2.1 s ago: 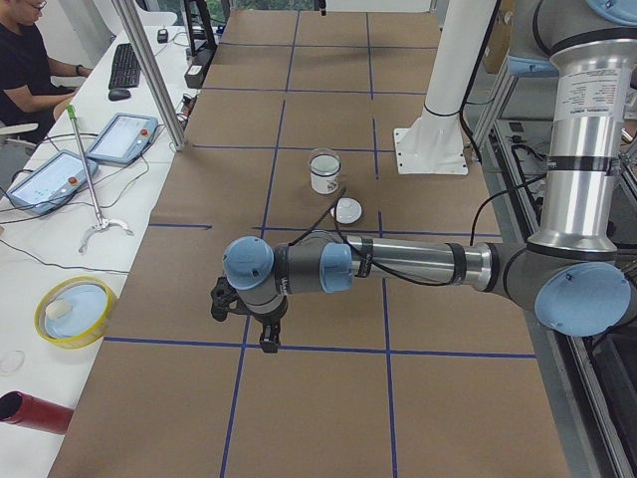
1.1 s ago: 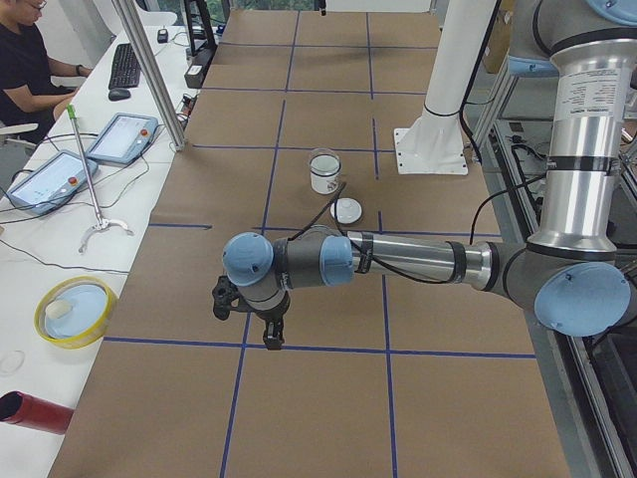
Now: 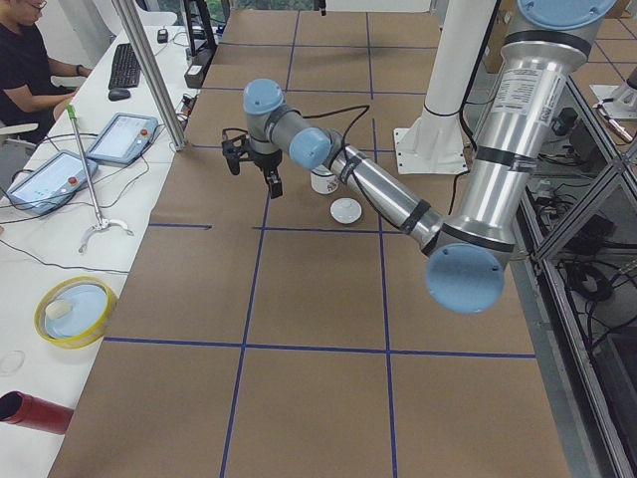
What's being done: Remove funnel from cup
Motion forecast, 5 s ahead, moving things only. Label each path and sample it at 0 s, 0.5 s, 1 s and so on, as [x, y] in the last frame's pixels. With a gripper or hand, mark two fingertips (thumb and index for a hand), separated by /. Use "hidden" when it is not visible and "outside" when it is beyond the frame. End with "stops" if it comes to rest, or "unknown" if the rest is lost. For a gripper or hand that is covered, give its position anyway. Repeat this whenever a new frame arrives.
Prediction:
clear glass funnel: [324, 161] [324, 161] [324, 161] [324, 161] [324, 161] [324, 161] [322, 158] [305, 140] [278, 138] [246, 152] [244, 168]
robot's left gripper: [274, 197]/[265, 172] [295, 150]/[280, 131] [307, 152]/[290, 136] [316, 158]/[299, 144] [318, 160]/[304, 149] [313, 157]/[309, 154] [313, 152]/[312, 152] [304, 131]/[303, 130] [270, 120]/[269, 119] [236, 140]/[235, 139] [232, 164]/[231, 163]

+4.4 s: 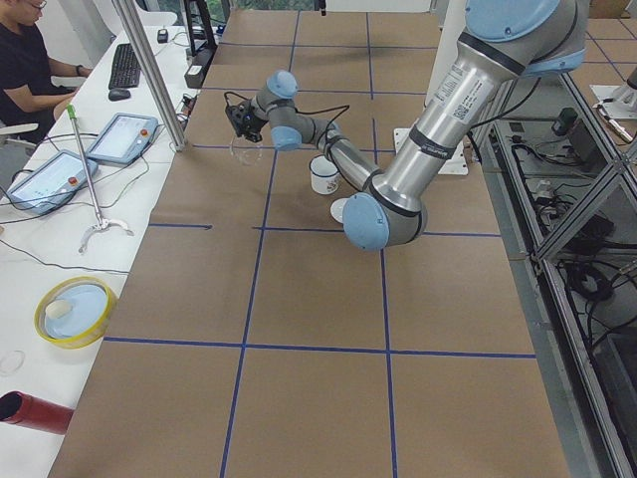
clear glass funnel: [246, 150] [244, 166] [243, 182] stops
hand on the left: [70, 101]/[76, 102] [72, 96]/[79, 94] [75, 92]/[82, 87] [74, 94]/[80, 91] [71, 99]/[77, 98] stops
robot's left gripper: [240, 136]/[239, 135] [231, 162]/[231, 161] [236, 170]/[235, 169] [238, 173]/[238, 171] [253, 175]/[245, 158] [293, 184]/[279, 167] [347, 205]/[332, 191] [361, 209]/[347, 196] [358, 210]/[345, 197] [353, 210]/[342, 199] [350, 211]/[341, 200]

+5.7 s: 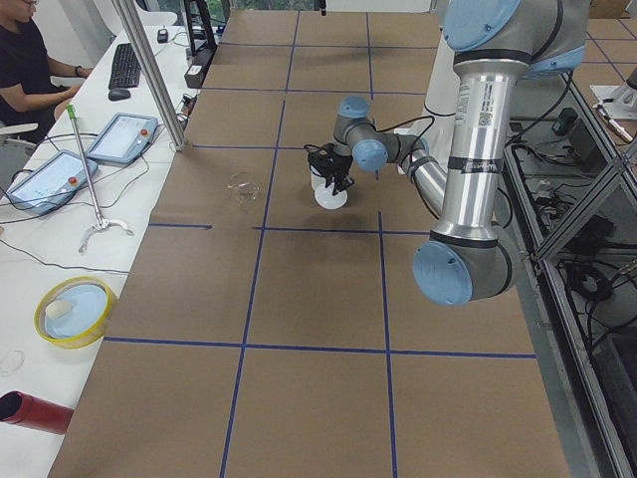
white round lid: [330, 195] [323, 166] stops
hand on the left: [75, 89]/[83, 86] [32, 97]/[39, 108] [24, 104]/[31, 115] [20, 110]/[27, 120] [18, 115]/[25, 122] [17, 116]/[24, 122] [17, 117]/[24, 122] [13, 116]/[20, 121] [17, 120]/[26, 130] [33, 113]/[43, 121] [54, 98]/[63, 103]
hand on the right: [87, 77]/[93, 74] [31, 92]/[35, 97] [24, 99]/[28, 106] [23, 104]/[27, 112] [21, 106]/[25, 115] [19, 104]/[23, 113] [16, 101]/[20, 110] [6, 103]/[10, 113] [9, 109]/[14, 118] [31, 102]/[36, 109] [60, 90]/[67, 92]
robot's left gripper: [335, 195]/[328, 188] [327, 166]/[320, 160] [327, 156]/[321, 151] [326, 158]/[320, 152] [326, 159]/[320, 154] [326, 160]/[320, 155] [326, 161]/[321, 156] [332, 163]/[319, 152] [319, 166]/[310, 149] [283, 221]/[285, 197] [264, 316]/[276, 285]

